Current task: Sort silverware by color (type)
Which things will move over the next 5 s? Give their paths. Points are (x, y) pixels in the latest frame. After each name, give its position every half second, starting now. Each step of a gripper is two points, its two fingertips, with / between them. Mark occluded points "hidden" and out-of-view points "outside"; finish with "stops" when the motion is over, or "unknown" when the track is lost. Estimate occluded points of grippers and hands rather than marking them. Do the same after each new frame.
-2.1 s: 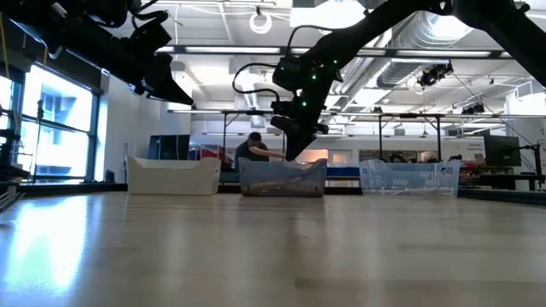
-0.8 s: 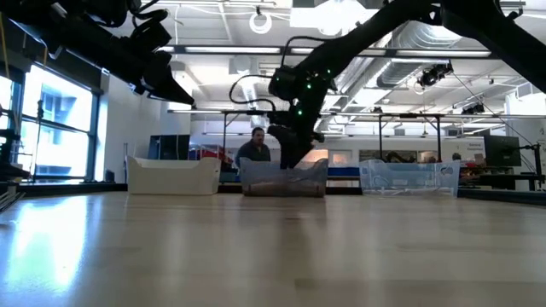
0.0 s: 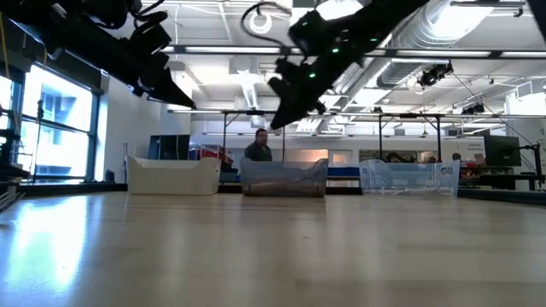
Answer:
white-handled fork: (4, 201) (4, 201) (4, 201) (4, 201) (4, 201) hidden hidden (13, 206) (40, 206) (58, 206) (58, 206)
robot's left gripper: (193, 104)/(193, 104) (179, 119)/(179, 119) (118, 132)/(118, 131) outside outside outside outside outside (91, 163)/(91, 163) (71, 161)/(58, 154) outside
robot's right gripper: (272, 127)/(273, 127) (318, 108)/(318, 108) (339, 121)/(339, 121) (339, 120)/(339, 120) (340, 121)/(340, 121) (345, 119)/(345, 119) (347, 117)/(347, 117) (352, 115)/(352, 115) (360, 118)/(360, 118) (370, 123)/(370, 123) (376, 122)/(376, 122)

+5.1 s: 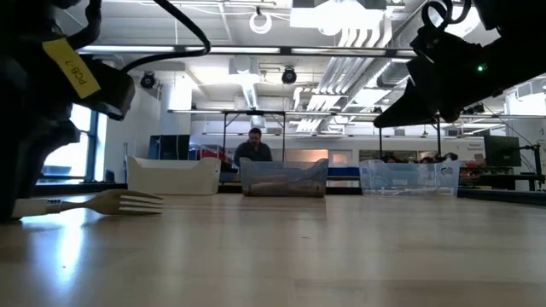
white-handled fork: (58, 206) (107, 195) (209, 97) (277, 26) (276, 15) (281, 14) (309, 14) (342, 51) (377, 111) (394, 146) (390, 142)
robot's left gripper: outside (89, 207)/(87, 206) (258, 100)/(258, 99) (282, 31)/(281, 30) (281, 21)/(280, 20) (281, 18)/(281, 16) (283, 33)/(279, 11) (279, 50)/(276, 29) (279, 55)/(277, 35) stops
robot's right gripper: (376, 123)/(376, 123) (386, 131)/(386, 131) (357, 95)/(357, 95) (312, 25)/(313, 30) outside/(276, 11) outside/(267, 2) outside (381, 62)/(382, 63) (405, 115)/(405, 117) (401, 153)/(402, 154) (389, 145)/(391, 146)

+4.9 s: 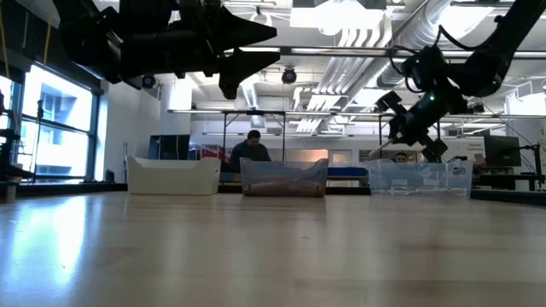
white-handled fork: (386, 143) (404, 136) (420, 158) (420, 161) (412, 186) (412, 188) (412, 188) (412, 188) (411, 188) (407, 188) (405, 188)
robot's left gripper: (280, 54)/(277, 33) (280, 55)/(277, 34) (280, 56)/(277, 35) (280, 55)/(277, 34) (280, 55)/(277, 34) (280, 57)/(277, 37) (279, 66)/(277, 54) (277, 68)/(277, 64) (277, 66)/(277, 66) stops
robot's right gripper: (390, 141)/(391, 142) (400, 141)/(401, 141) (418, 162)/(421, 162) (419, 170)/(422, 171) (403, 164)/(414, 168) (408, 122)/(409, 122) (423, 160)/(423, 160) (434, 163)/(434, 163) (425, 177)/(425, 177) (417, 170)/(417, 170) (438, 158)/(438, 158)

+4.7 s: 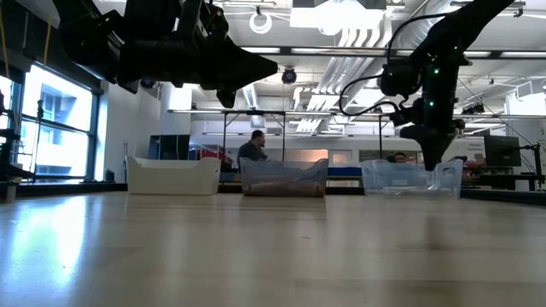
black fork: hidden hidden hidden hidden hidden hidden (542, 210) (475, 182) (331, 105) (259, 52) (255, 48)
robot's left gripper: (277, 68)/(277, 67) (276, 73)/(276, 72) (276, 74)/(276, 73) (276, 76)/(276, 75) (276, 77)/(276, 76) (276, 77)/(275, 77) (275, 81)/(275, 80) (255, 91)/(254, 90) (231, 89)/(229, 85) (258, 86)/(261, 76) (265, 77)/(267, 73)
robot's right gripper: (429, 170)/(429, 170) (450, 149)/(450, 149) outside outside outside outside outside outside (303, 99)/(303, 99) (256, 37)/(256, 37) (255, 30)/(255, 30)

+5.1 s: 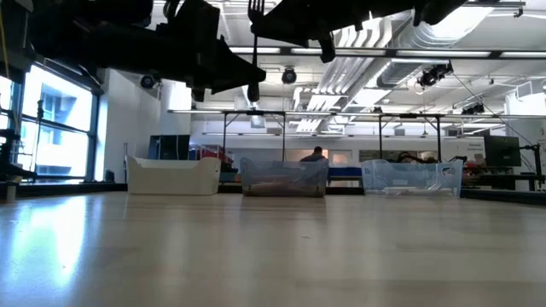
black fork: (255, 48) (250, 59) (212, 98) (184, 134) (185, 138) (174, 164) hidden hidden hidden hidden hidden
robot's left gripper: (265, 77)/(265, 76) (257, 91)/(257, 91) (181, 124)/(181, 124) (171, 147)/(171, 147) (172, 152)/(172, 152) (160, 174)/(160, 174) (153, 175)/(154, 177) (165, 131)/(168, 132) (203, 100)/(203, 100) (182, 106)/(182, 106) (177, 87)/(177, 87)
robot's right gripper: (255, 30)/(255, 30) (259, 27)/(267, 36) (305, 55)/(307, 56) (320, 108)/(320, 108) (337, 110)/(337, 110) (347, 121)/(347, 121) (347, 121)/(347, 121) (357, 113)/(357, 113) (377, 111)/(377, 111) (387, 111)/(387, 111) (393, 113)/(393, 113)

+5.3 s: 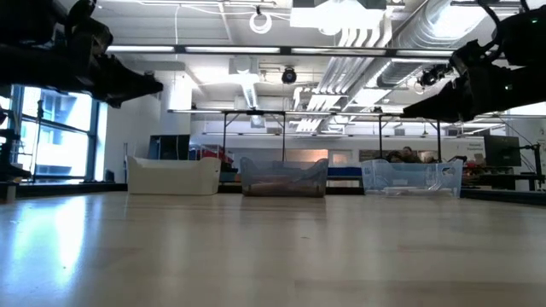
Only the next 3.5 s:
robot's left gripper: (163, 87)/(163, 87) (147, 78)/(147, 78) (149, 85)/(149, 85) stops
robot's right gripper: (404, 112)/(404, 112) (414, 93)/(414, 93) stops

